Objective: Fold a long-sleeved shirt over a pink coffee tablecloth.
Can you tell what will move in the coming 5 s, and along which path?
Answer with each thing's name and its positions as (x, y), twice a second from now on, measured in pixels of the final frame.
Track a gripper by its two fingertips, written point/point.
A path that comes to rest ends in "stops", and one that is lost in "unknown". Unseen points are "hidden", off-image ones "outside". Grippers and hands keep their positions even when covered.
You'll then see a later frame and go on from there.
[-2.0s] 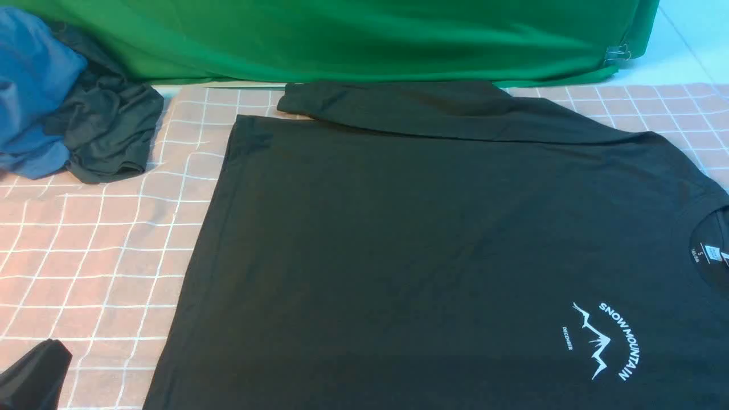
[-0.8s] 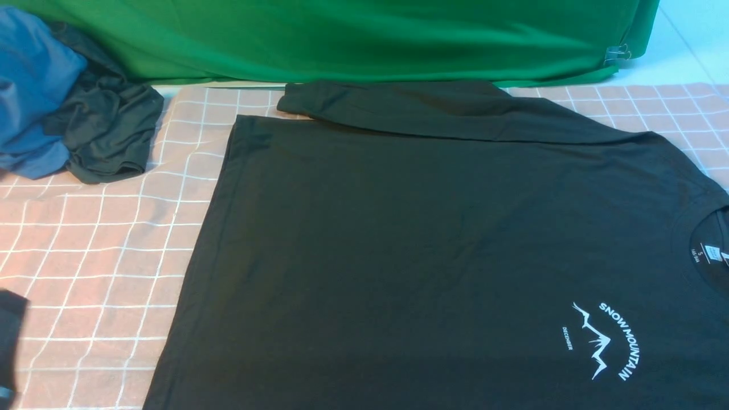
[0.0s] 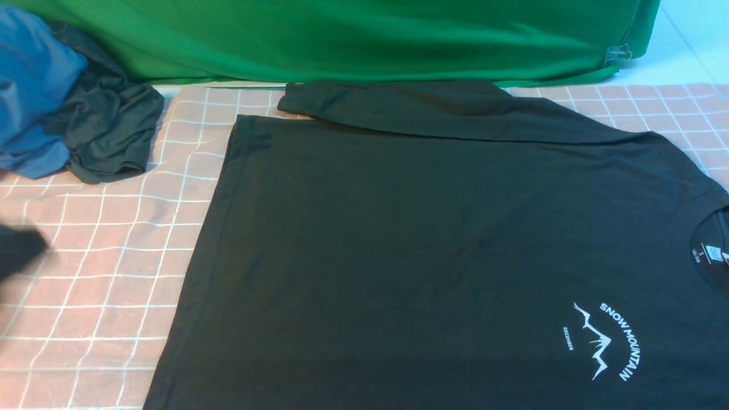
robot's left gripper: (0, 223)/(2, 222) outside outside outside outside outside (208, 316)/(213, 318) (182, 273)/(187, 274) (203, 240)/(207, 241) (217, 201)/(221, 202) (203, 203)/(207, 204)
robot's right gripper: outside outside (685, 304)/(688, 304) (685, 292)/(688, 291) (685, 287)/(689, 286) (686, 284)/(689, 284) (686, 280)/(689, 279) stops

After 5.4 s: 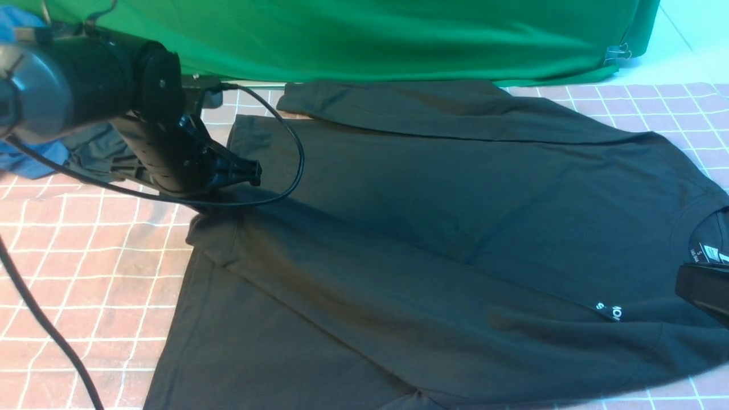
robot's left gripper: (208, 203)/(212, 204) (196, 203)/(233, 205) (246, 62)/(247, 61) (281, 82)/(298, 72) (270, 97)/(302, 82) (280, 100)/(295, 94) (285, 68)/(286, 68) (266, 44)/(268, 44) (261, 68)/(263, 68) (248, 142)/(250, 142) (237, 240)/(239, 240)
robot's right gripper: (684, 277)/(692, 276) (684, 275)/(693, 274) (684, 273)/(693, 272) (684, 273)/(693, 271) (683, 282)/(692, 281) (683, 283)/(692, 282) (683, 283)/(692, 282) (682, 284)/(693, 282) (683, 269)/(695, 268) (690, 248)/(703, 247) (690, 248)/(705, 247)

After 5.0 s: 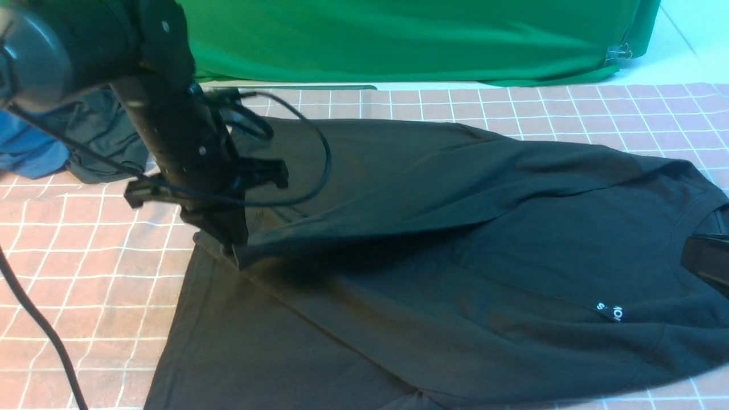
robot's left gripper: (237, 240)/(239, 240) (233, 256)/(235, 256) (189, 249)/(225, 251) (150, 308)/(155, 308) outside outside outside (147, 390)/(152, 389) (149, 385)/(155, 385) (152, 379)/(158, 378) (149, 385)/(154, 384)
robot's right gripper: (690, 248)/(705, 247) outside outside outside (706, 238)/(724, 233) (701, 233)/(719, 229) (716, 252)/outside outside (652, 333)/(699, 323) (668, 368)/(676, 364) (713, 350)/(718, 347)

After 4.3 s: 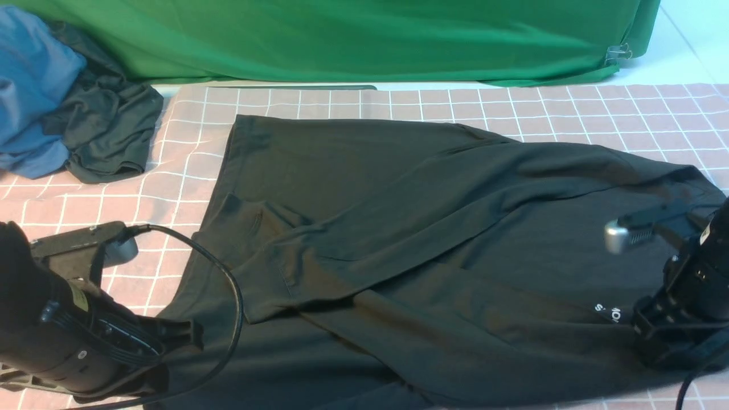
black long-sleeved shirt: (426, 270) (425, 269) (424, 268) (425, 268) (426, 269) (426, 269) (431, 262) (445, 237) (453, 206) (452, 189) (453, 186)
robot's left gripper: (151, 381)/(157, 380) (151, 383)/(156, 382) (147, 386)/(153, 385) (144, 379)/(149, 378) (144, 377)/(150, 377) (152, 375)/(157, 374) (157, 369)/(163, 368) (178, 247)/(183, 246) (209, 133)/(213, 130) (235, 106)/(238, 104) (242, 117)/(245, 115)
robot's right gripper: (643, 358)/(683, 342) (698, 367)/(703, 365) (719, 348)/(724, 345) (671, 272)/(711, 260) (678, 383)/outside (574, 340)/(623, 344) (587, 337)/(593, 337) (631, 266)/(636, 266) (596, 172)/(600, 172) (574, 138)/(577, 138) (562, 113)/(585, 116)

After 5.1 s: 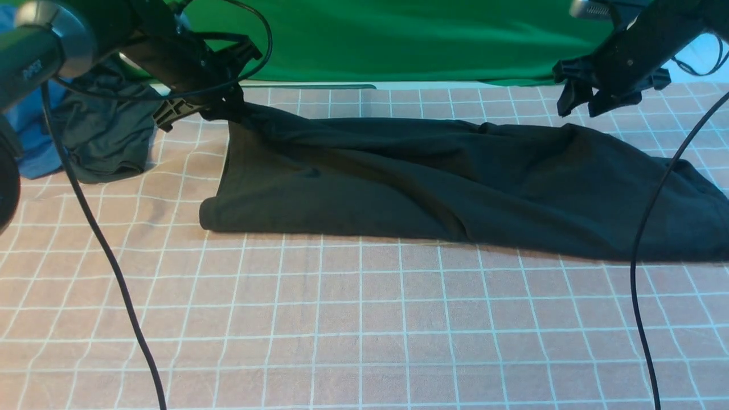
black long-sleeved shirt: (453, 186) (453, 186) (453, 186) (461, 174) (462, 162) (466, 169) stops
robot's left gripper: (242, 115)/(245, 113) (245, 119)/(248, 117) (249, 120)/(252, 118) (248, 119)/(251, 117) (236, 94)/(238, 91) (232, 88)/(239, 82) (200, 98)/(225, 86) (210, 152)/(212, 152) (218, 171)/(230, 167) (206, 199)/(258, 184) (227, 205)/(229, 204)
robot's right gripper: (560, 108)/(589, 111) (510, 135)/(533, 118) (519, 163)/(535, 149) (530, 118)/(533, 116) (539, 99)/(543, 97) (530, 109)/(535, 106) (535, 94)/(557, 86) (602, 39)/(605, 38) (706, 153)/(709, 153) (700, 146)/(703, 145) outside

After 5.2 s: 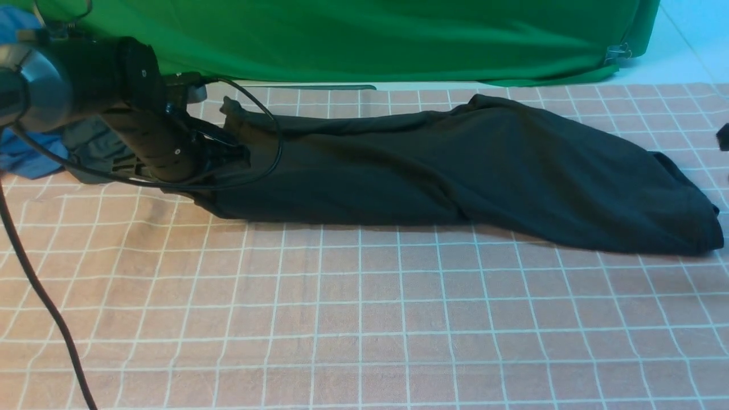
black long-sleeved shirt: (456, 174) (456, 174) (447, 187) (439, 253) (427, 280) (424, 281) stops
robot's left gripper: (209, 194)/(211, 194) (208, 195)/(210, 195) (191, 207)/(194, 207) (150, 281)/(153, 281) (142, 344)/(149, 343) (113, 257)/(154, 252) (266, 240)/(267, 240) (215, 212)/(216, 211) (263, 228)/(264, 227) (264, 298)/(265, 298) (245, 273)/(246, 273)
robot's right gripper: outside (671, 233)/(714, 239) (717, 227)/(723, 227) outside outside outside (589, 197)/(592, 196) (530, 188)/(533, 187) (509, 207)/(511, 206) (597, 171)/(599, 171) (581, 222)/(583, 222)

